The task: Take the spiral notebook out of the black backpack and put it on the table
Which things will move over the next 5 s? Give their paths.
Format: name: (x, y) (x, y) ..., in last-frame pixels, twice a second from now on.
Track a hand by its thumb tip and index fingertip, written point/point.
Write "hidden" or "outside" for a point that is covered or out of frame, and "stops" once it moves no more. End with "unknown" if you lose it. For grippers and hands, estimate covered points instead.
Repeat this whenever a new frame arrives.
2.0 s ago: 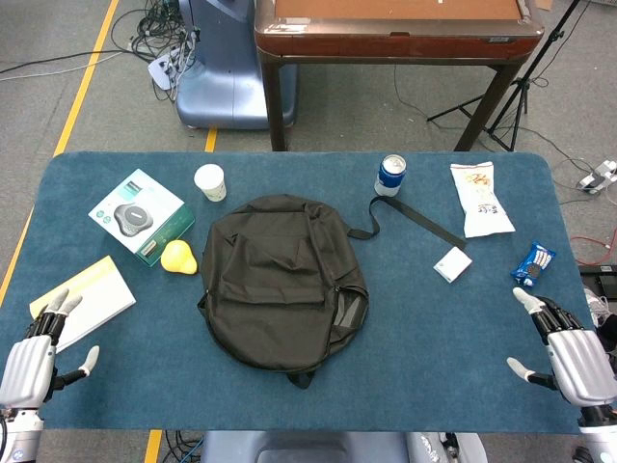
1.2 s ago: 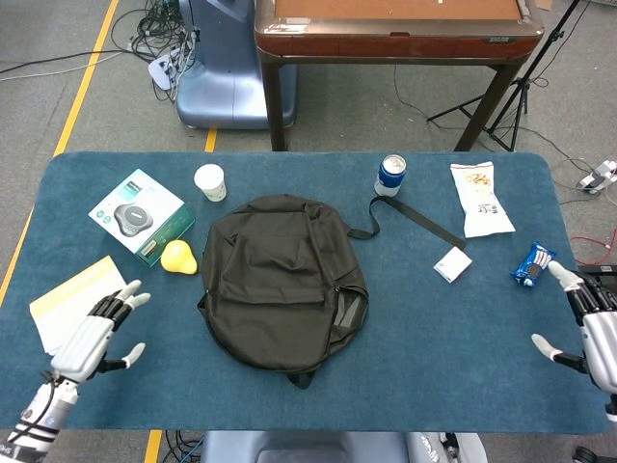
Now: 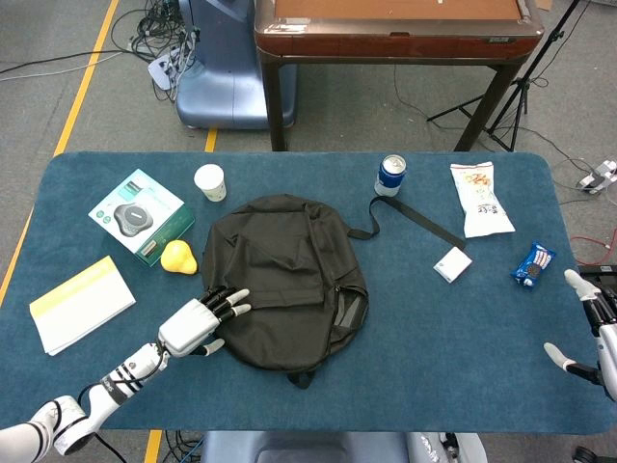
left robot hand: (223, 341)/(250, 307) (229, 338)/(255, 303) (239, 324)/(255, 312) (240, 305)/(250, 299) (241, 276)/(249, 267) (239, 269)/(247, 260) (239, 267)/(247, 258) (236, 267)/(245, 258) (233, 269)/(242, 258) stops
right robot hand: (546, 345)/(567, 272) (551, 349)/(575, 276) (555, 351)/(579, 279) (539, 354)/(555, 282) (467, 373)/(450, 306) (398, 368)/(365, 315) (345, 353)/(308, 309) (321, 342)/(296, 305) (317, 330)/(291, 293) (315, 327)/(290, 292) (312, 324)/(288, 292)

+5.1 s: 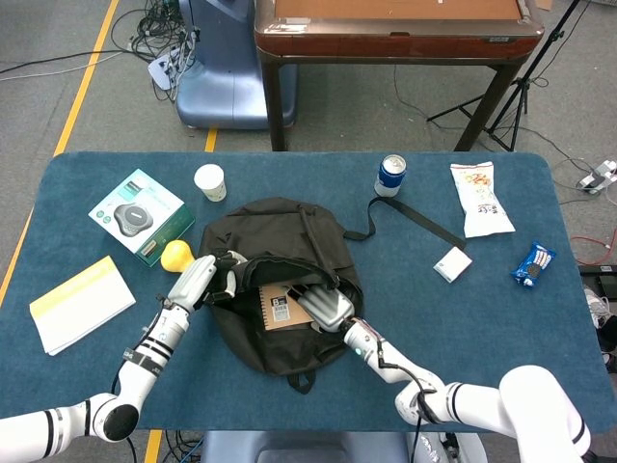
brown spiral notebook: (291, 294) (286, 291) (282, 289) (278, 281) (276, 277) (275, 276) (280, 289) (314, 331) (369, 350) (373, 339) (364, 326)
left robot hand: (231, 272)/(239, 261) (229, 272)/(237, 261) (228, 272)/(236, 261) (228, 272)/(236, 261) (228, 271)/(235, 260) (225, 268)/(233, 257) (223, 269)/(232, 257) (226, 282)/(235, 264) (233, 303)/(242, 262) (220, 296)/(228, 254) (212, 294)/(219, 252)
right robot hand: (311, 324)/(287, 292) (306, 322)/(281, 292) (301, 320)/(278, 291) (296, 311)/(280, 290) (292, 304)/(280, 287) (290, 298)/(280, 283) (296, 303)/(286, 291) (330, 320)/(318, 311) (383, 328)/(371, 317) (379, 310)/(367, 299) (374, 292)/(362, 274)

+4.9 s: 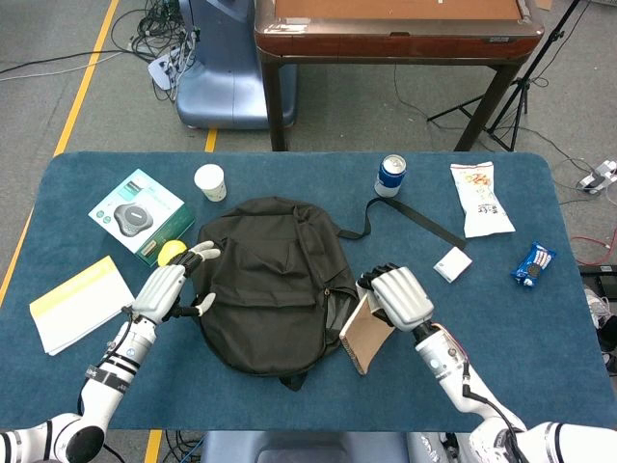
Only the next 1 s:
brown spiral notebook: (369, 329) (344, 315) (344, 315)
left robot hand: (213, 294)/(220, 253) (210, 293)/(214, 251) (174, 289)/(174, 248)
right robot hand: (370, 298)/(360, 287) (389, 268)/(374, 224) (468, 290)/(453, 259)

